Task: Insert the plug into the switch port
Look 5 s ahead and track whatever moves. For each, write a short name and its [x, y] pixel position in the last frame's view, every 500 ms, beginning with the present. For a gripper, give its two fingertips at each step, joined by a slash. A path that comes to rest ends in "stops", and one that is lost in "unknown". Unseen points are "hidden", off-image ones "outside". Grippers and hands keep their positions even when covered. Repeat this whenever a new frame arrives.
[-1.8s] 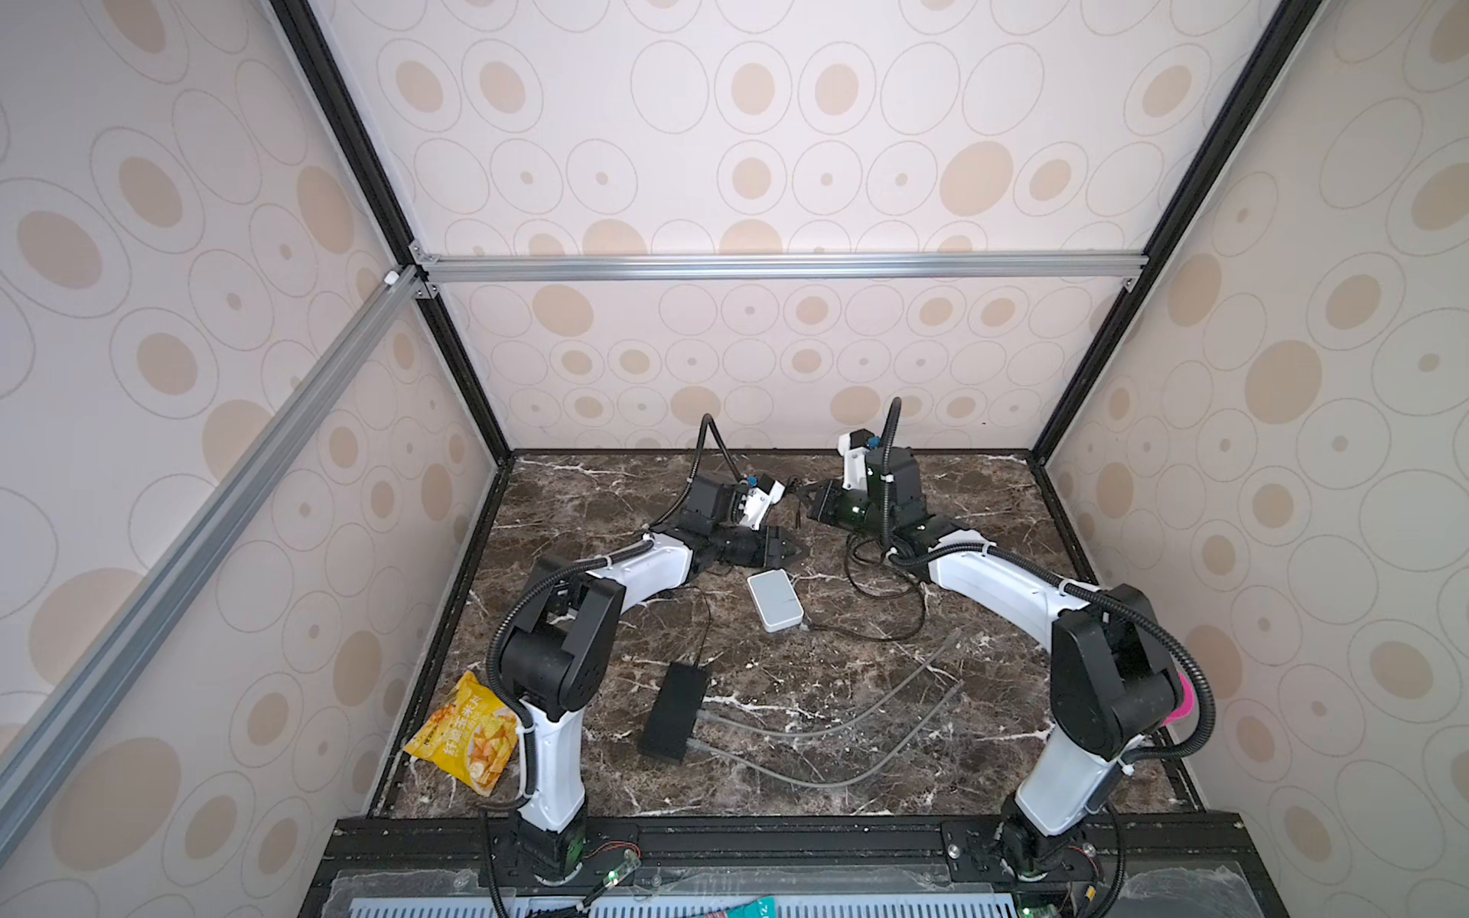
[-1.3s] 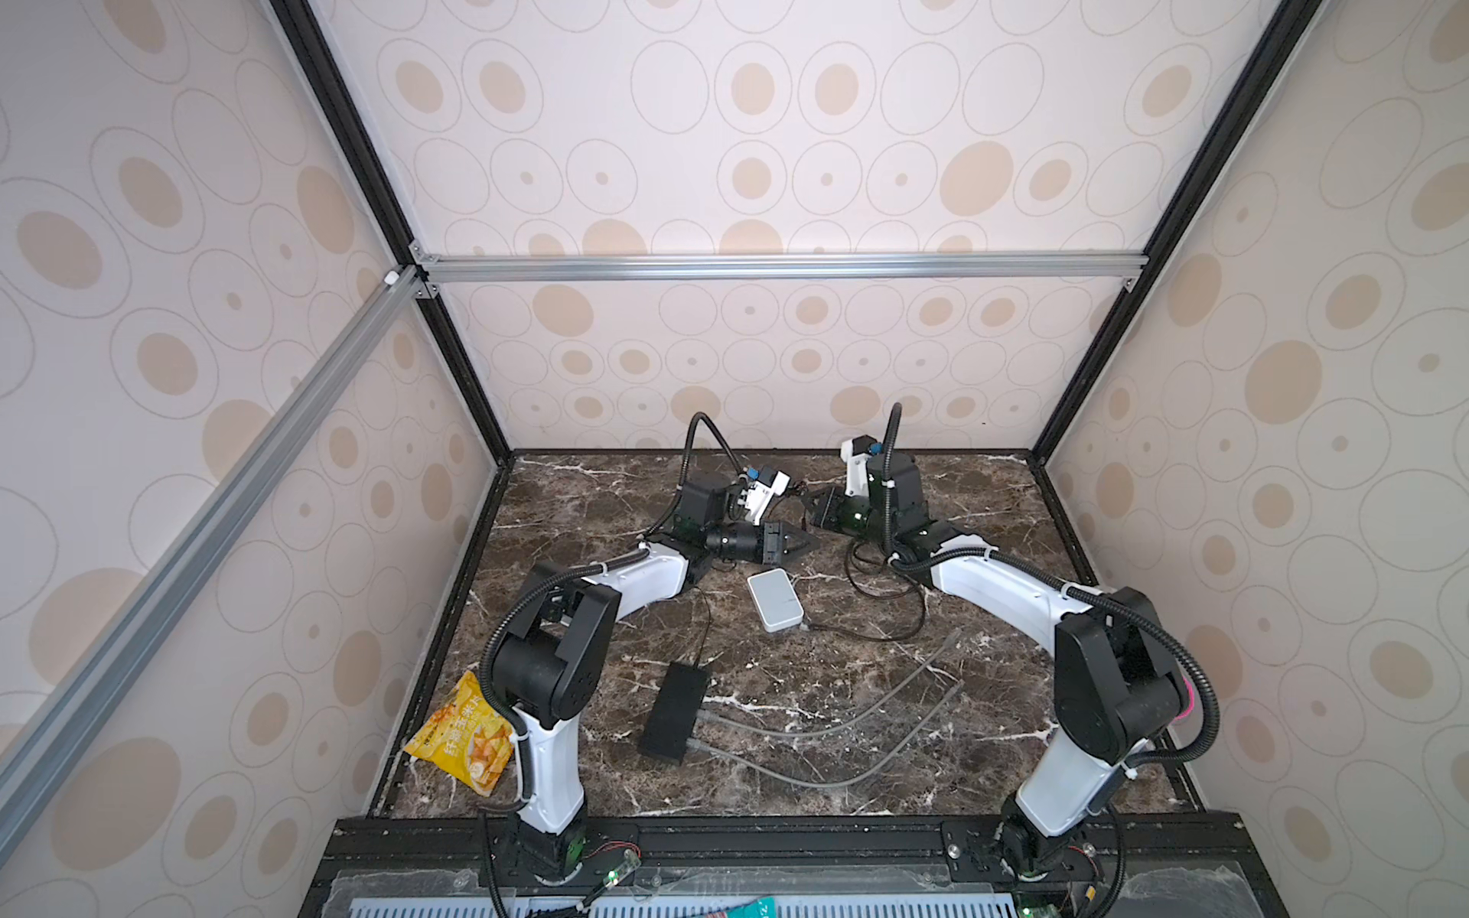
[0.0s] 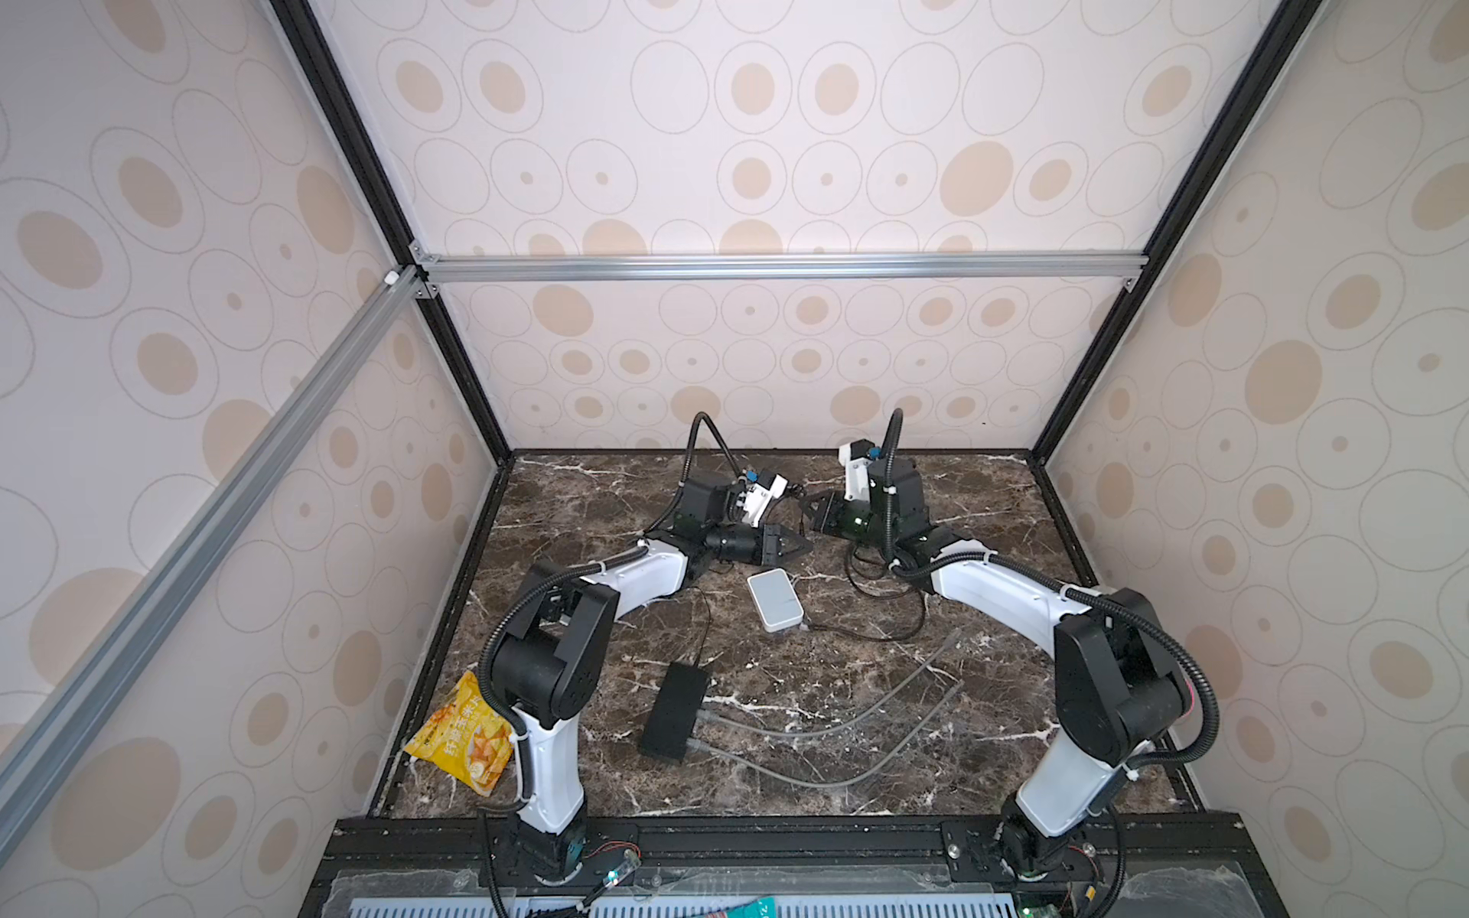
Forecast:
robot's left gripper: [808, 546]/[810, 546] [805, 547]/[805, 547] [807, 545]/[807, 545] [805, 545]/[805, 545] [797, 555]/[797, 555] [817, 588]/[817, 588] [820, 595]/[820, 595] stops
robot's right gripper: [801, 502]/[801, 502] [813, 506]/[813, 506] [824, 515]/[824, 515] [822, 523]/[833, 526] [846, 533]/[853, 527] [846, 585]/[849, 576] [850, 595]/[851, 582] [837, 585]/[837, 573] [835, 584]/[835, 573] [835, 589]/[834, 583] [838, 590]/[838, 590]

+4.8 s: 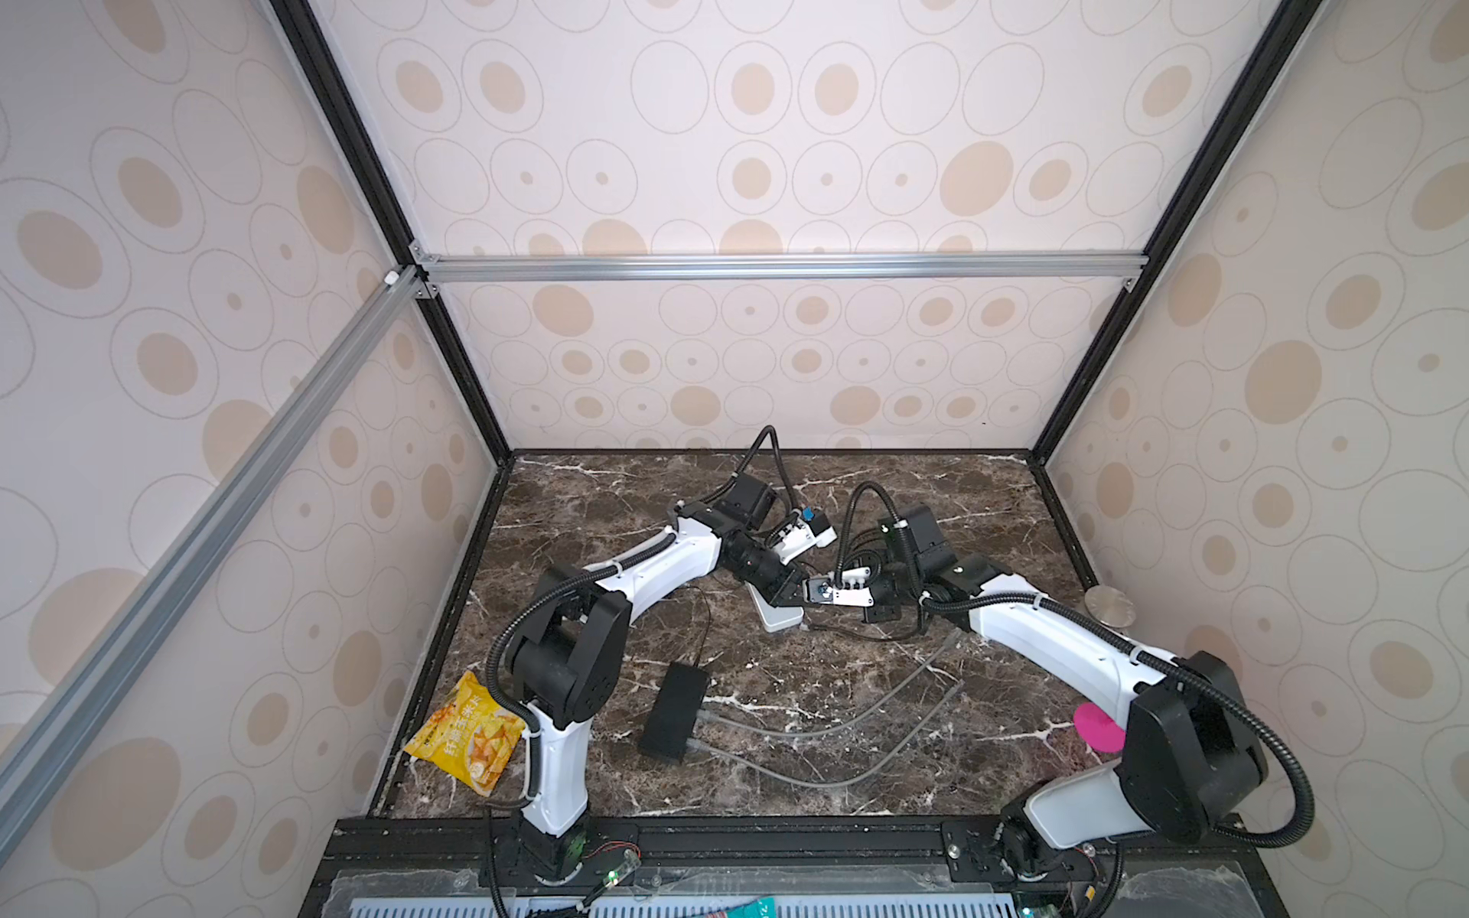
black power adapter: [792, 558] [792, 558] [792, 558] hidden [806, 574] [806, 574] [808, 574] [814, 579] [825, 587] [833, 590] [835, 592]
robot's left gripper: [822, 603]/[822, 603] [795, 570]/[814, 581] [734, 572]/[778, 563] [758, 587]/[808, 576] [739, 612]/[786, 603] [730, 622]/[775, 614] [737, 584]/[780, 584] [752, 524]/[793, 539] [737, 546]/[792, 560] [735, 596]/[787, 604] [734, 602]/[784, 611]
robot's right gripper: [835, 588]/[835, 587] [839, 583]/[839, 583] [864, 560]/[864, 560] [878, 592]/[878, 592] [876, 593]/[876, 593] [878, 596]/[878, 596] [880, 597]/[880, 597] [884, 583]/[884, 583] [876, 552]/[876, 552] [851, 574]/[851, 574] [832, 581]/[832, 581]

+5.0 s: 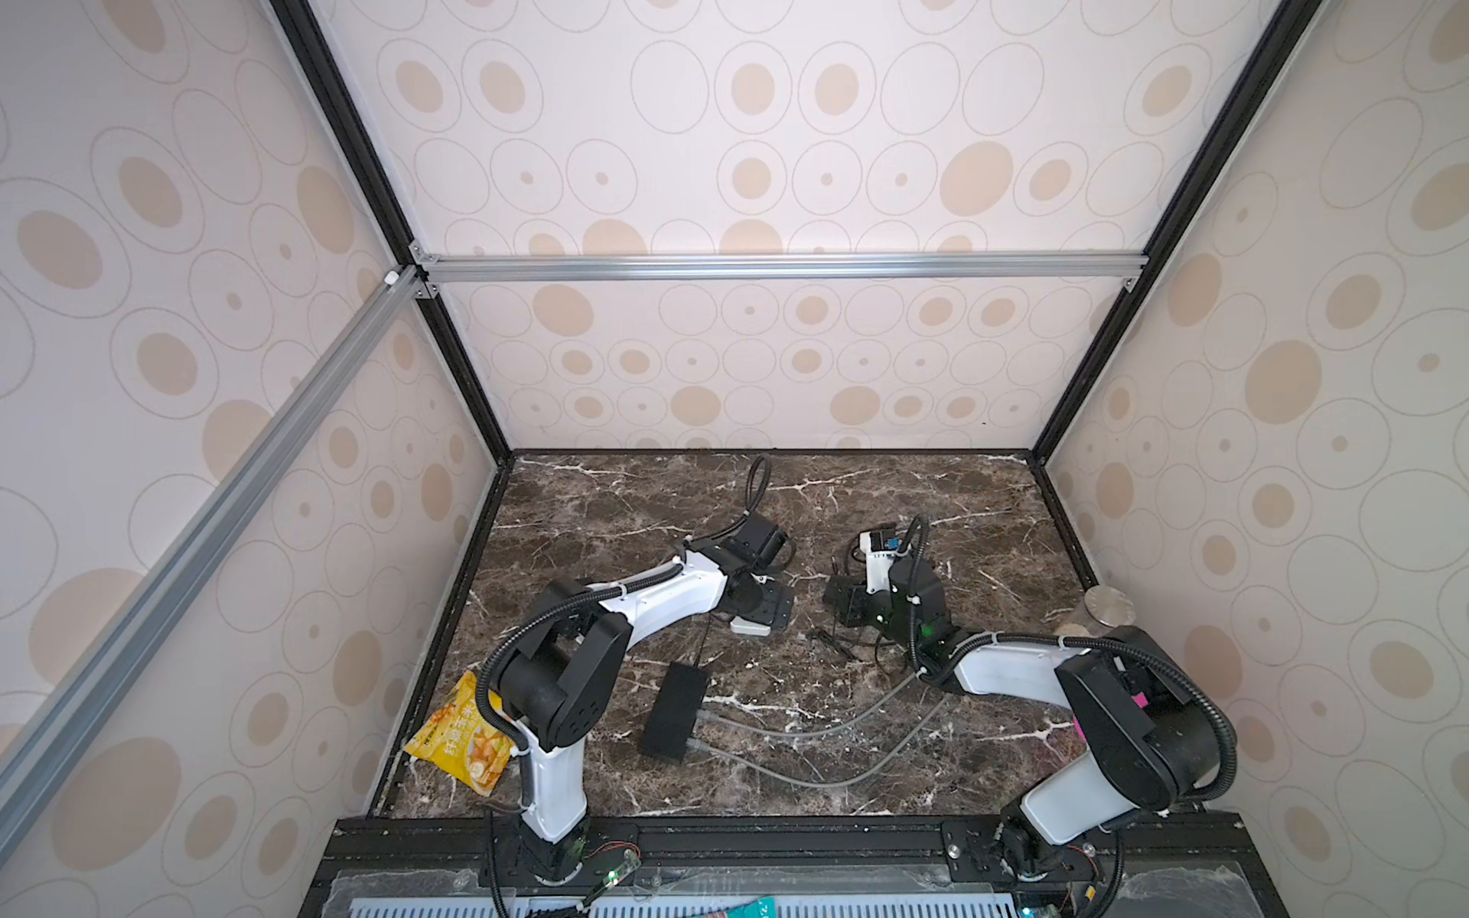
robot's left gripper: [734, 602]/[784, 611] [729, 604]/[774, 614] [735, 589]/[767, 598] [740, 589]/[770, 603] [742, 590]/[775, 608] [742, 581]/[780, 600] [743, 596]/[782, 614] [742, 596]/[773, 614] [761, 580]/[781, 611] [750, 584]/[756, 616] [740, 585]/[733, 620]

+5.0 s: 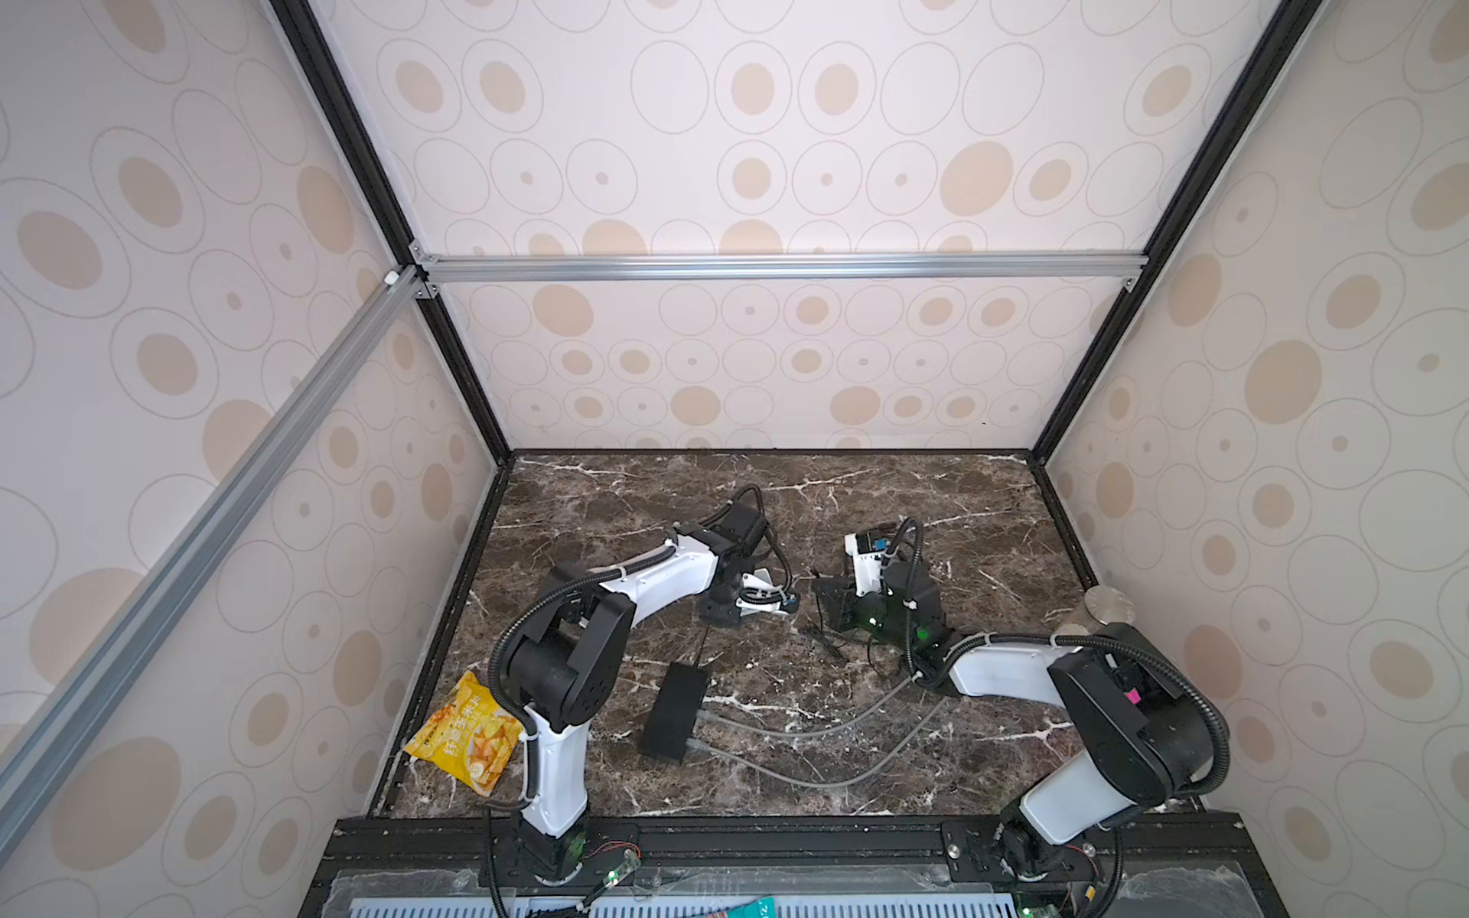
robot's left gripper: [740, 585]/[733, 620] [754, 496]/[782, 535] [712, 581]/[759, 588] [712, 588]/[717, 588] [709, 587]/[709, 587] [708, 590]/[708, 590] [723, 568]/[723, 568] [721, 558]/[722, 558] [715, 539]/[730, 541] [721, 540]/[740, 544] [720, 555]/[739, 558]
robot's right gripper: [814, 584]/[814, 584] [816, 579]/[816, 579] [778, 583]/[778, 583] [779, 589]/[779, 589] [776, 591]/[776, 591] [776, 594]/[776, 594] [780, 599]/[780, 599] [782, 602]/[782, 602] [806, 545]/[806, 545] [829, 612]/[829, 612] [811, 612]/[811, 612]

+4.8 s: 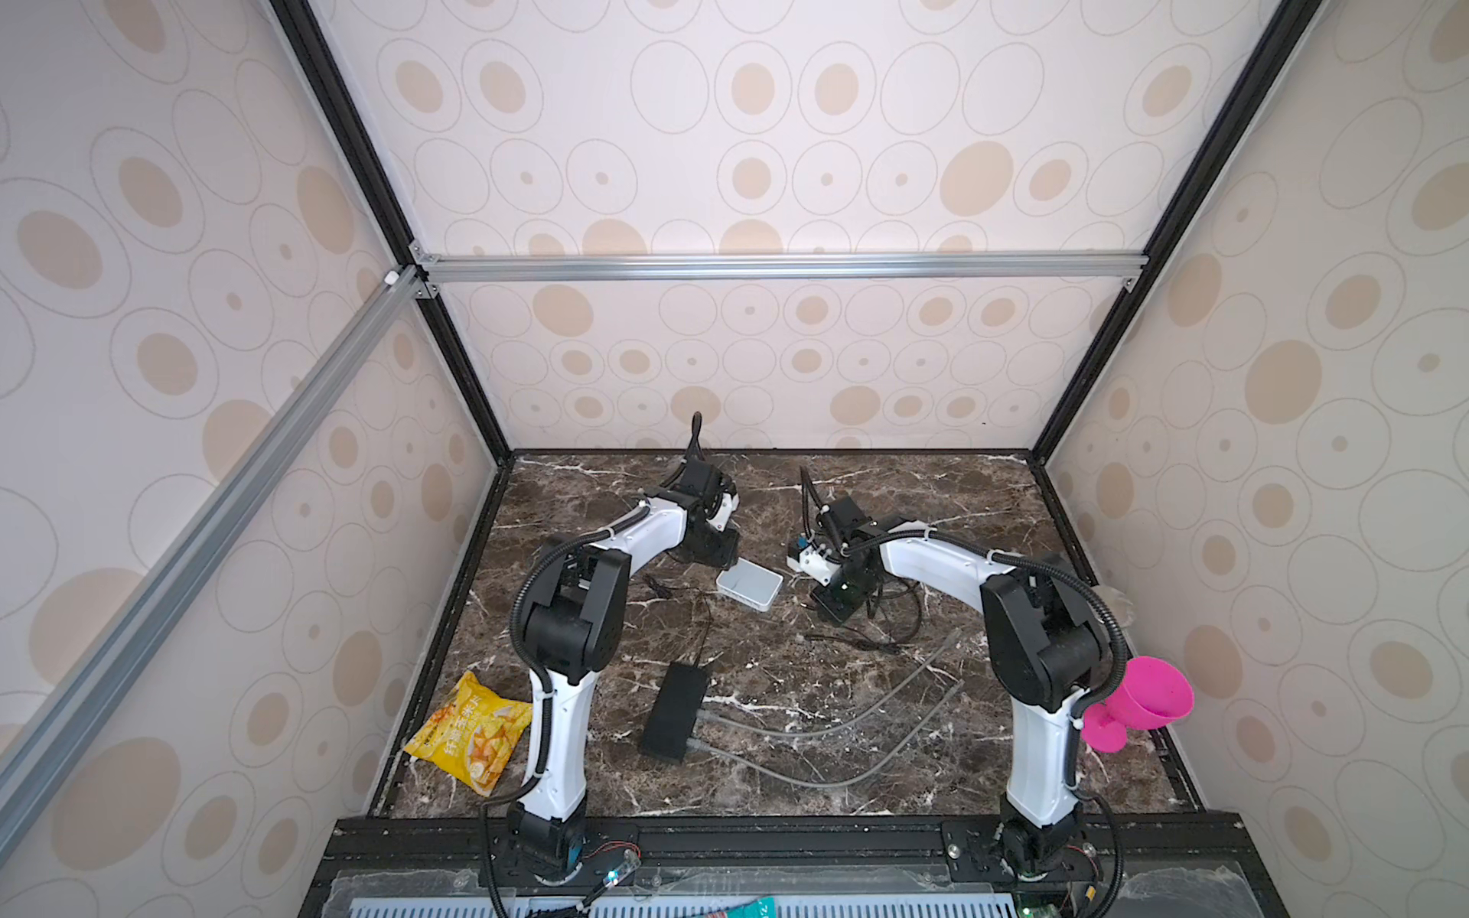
robot's left gripper: [719, 556]/[738, 559] [721, 553]/[740, 557] [723, 553]/[741, 557] [724, 554]/[742, 557] [725, 553]/[743, 556] [728, 554]/[745, 557] [734, 564]/[751, 567] [731, 571]/[750, 573] [714, 564]/[738, 569] [774, 583]/[785, 611] [796, 617]/[798, 649]
robot's right gripper: [821, 617]/[821, 617] [803, 610]/[803, 610] [798, 607]/[798, 607] [795, 605]/[795, 605] [795, 602]/[795, 602] [791, 603]/[791, 603] [792, 602]/[792, 602] [787, 613]/[787, 613] [794, 622]/[794, 622] [825, 632]/[825, 632] [823, 640]/[823, 640]

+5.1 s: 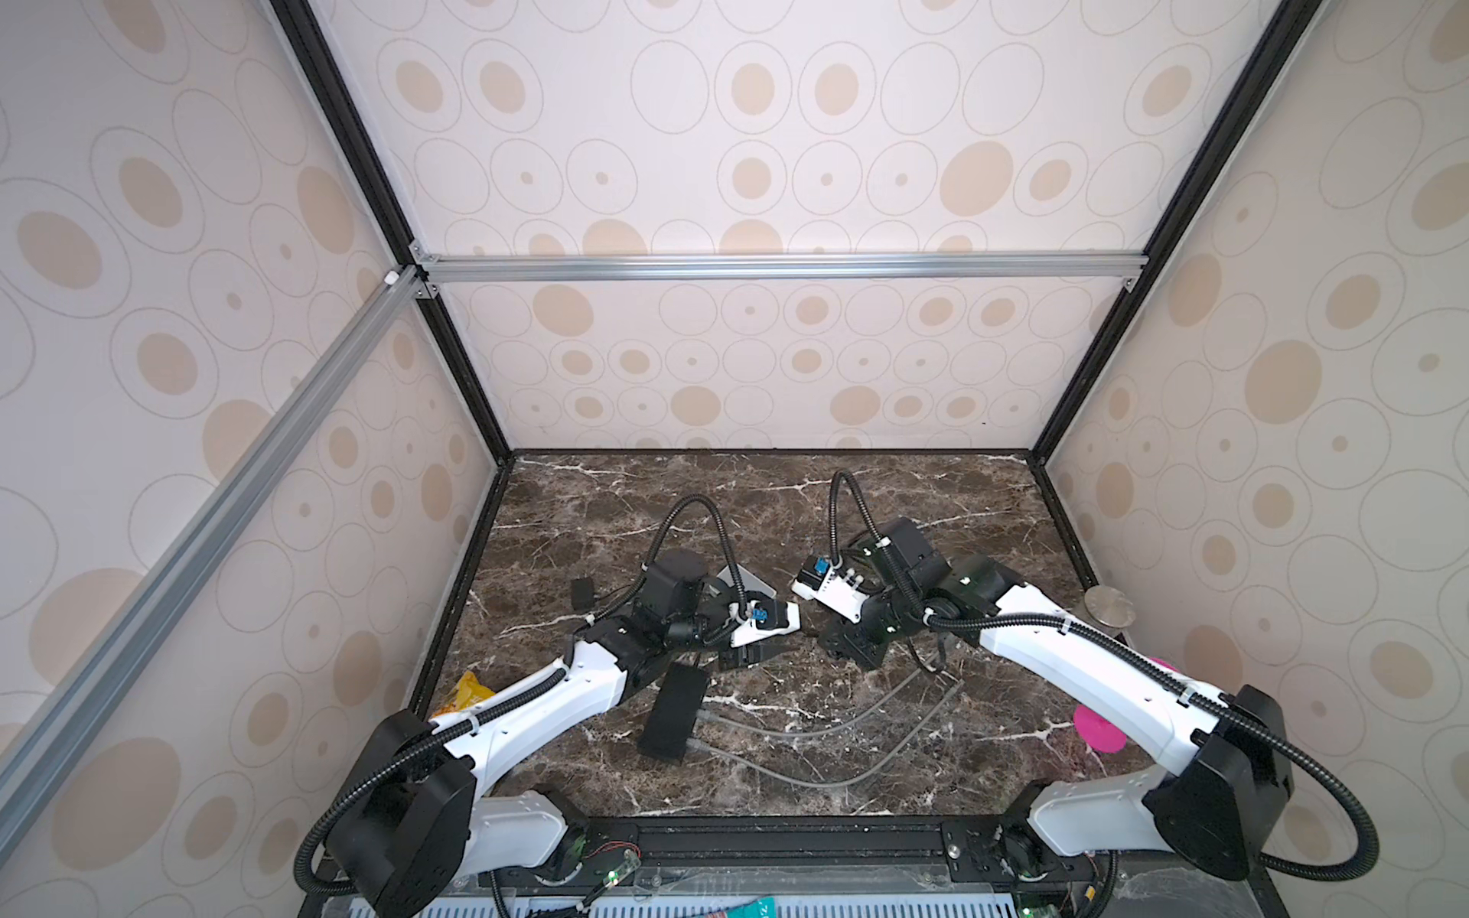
robot's left gripper: [796, 618]/[798, 649] [797, 633]/[797, 638] [798, 647]/[798, 647] [799, 662]/[799, 662] [799, 662]/[799, 662] [799, 662]/[799, 663] [799, 662]/[799, 662] [802, 650]/[802, 650] [740, 541]/[774, 588] [702, 558]/[729, 565] [702, 561]/[725, 565]
robot's right gripper: [819, 642]/[819, 642] [812, 643]/[812, 643] [813, 653]/[819, 634] [815, 672]/[817, 653] [808, 668]/[809, 655] [808, 669]/[809, 658] [809, 664]/[809, 663] [817, 661]/[817, 661] [817, 651]/[817, 651] [794, 623]/[794, 623] [784, 623]/[784, 623]

